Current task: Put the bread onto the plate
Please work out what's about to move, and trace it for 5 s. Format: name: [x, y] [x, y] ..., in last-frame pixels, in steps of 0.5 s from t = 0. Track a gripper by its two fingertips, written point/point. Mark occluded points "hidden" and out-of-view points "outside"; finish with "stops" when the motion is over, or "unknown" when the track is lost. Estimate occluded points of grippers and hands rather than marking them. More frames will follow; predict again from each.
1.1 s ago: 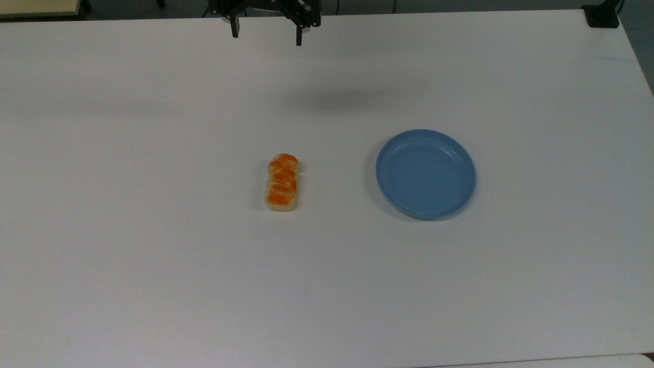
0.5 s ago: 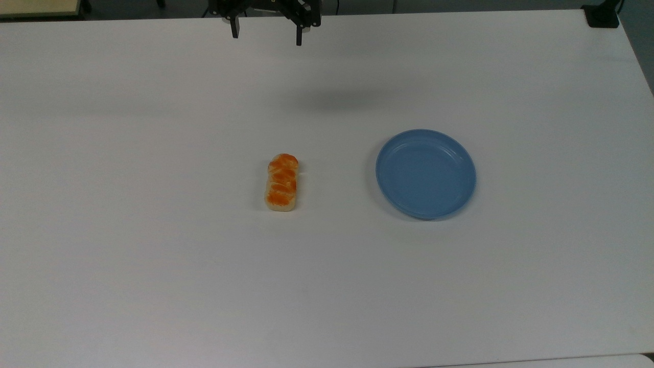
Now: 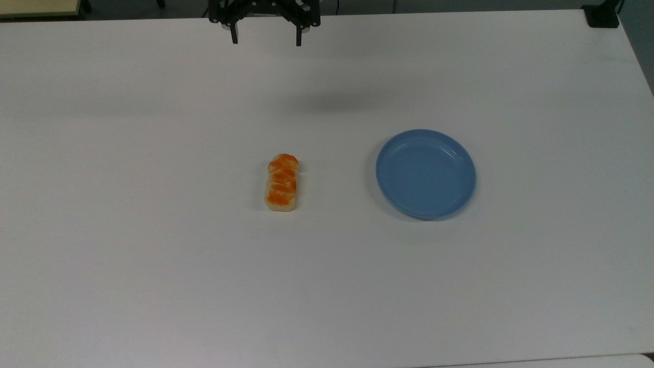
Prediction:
golden bread roll: [282, 183] [282, 183] [282, 183] [282, 183] [284, 183] [314, 180] [378, 170] [418, 164] [421, 172] stops
gripper: [239, 40]/[295, 41] [244, 106]/[296, 105] [257, 170]/[302, 171] [263, 183]/[306, 188] [273, 187]/[305, 190] [281, 189]/[301, 191] [355, 181]/[377, 183] [416, 166]/[438, 167] [408, 174]/[444, 175] [406, 176]/[451, 177] [381, 139]/[430, 142]

